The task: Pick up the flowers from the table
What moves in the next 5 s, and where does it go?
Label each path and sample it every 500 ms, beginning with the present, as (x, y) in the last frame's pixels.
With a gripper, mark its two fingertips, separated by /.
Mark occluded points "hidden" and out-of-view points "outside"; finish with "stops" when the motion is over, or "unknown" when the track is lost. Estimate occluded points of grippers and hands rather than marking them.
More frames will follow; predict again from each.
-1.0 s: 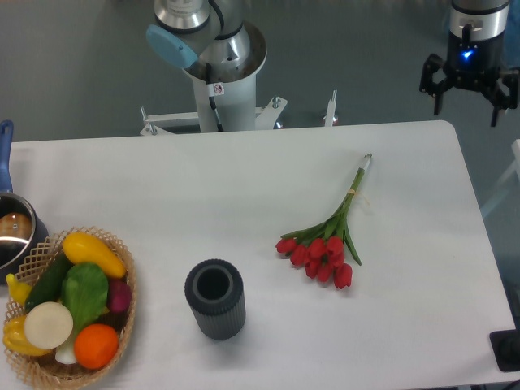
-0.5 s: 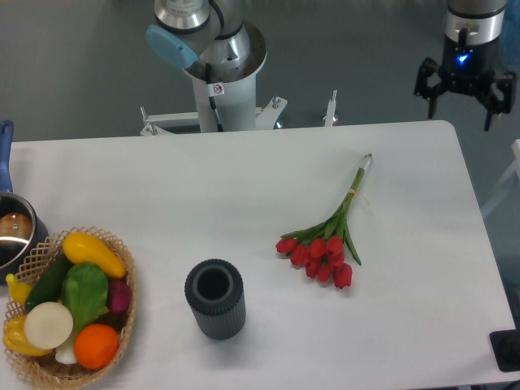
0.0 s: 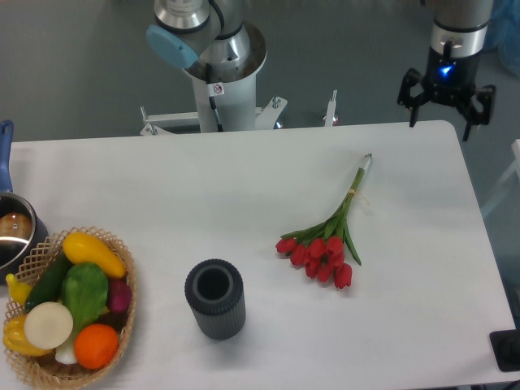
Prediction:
gripper: (462, 138)/(413, 125) (442, 148)/(395, 136) (413, 163)/(370, 148) (394, 179)/(355, 161) (374, 198)/(338, 176) (365, 207)/(330, 185) (359, 211)/(326, 188) (360, 212)/(327, 189) (362, 216)/(329, 193) (357, 214)/(332, 197) (353, 215)/(332, 200)

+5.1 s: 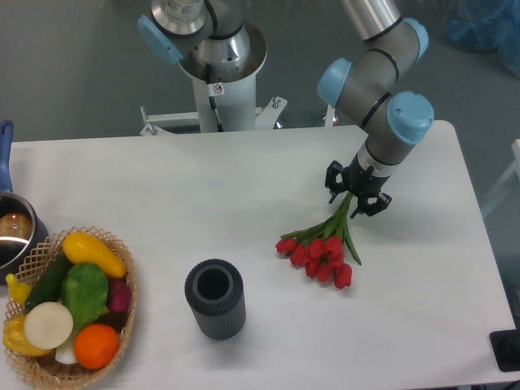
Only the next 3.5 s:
bunch of red tulips: (329, 236) (329, 236) (323, 233) (329, 233) (337, 233) (343, 238) (344, 242) (345, 238)
gripper: (352, 214)/(332, 200) (349, 214)/(333, 203) (344, 212)/(337, 207) (348, 213)/(341, 208) (358, 209)/(351, 204) (364, 215)/(354, 210) (360, 220)/(349, 215) (360, 215)/(349, 211)

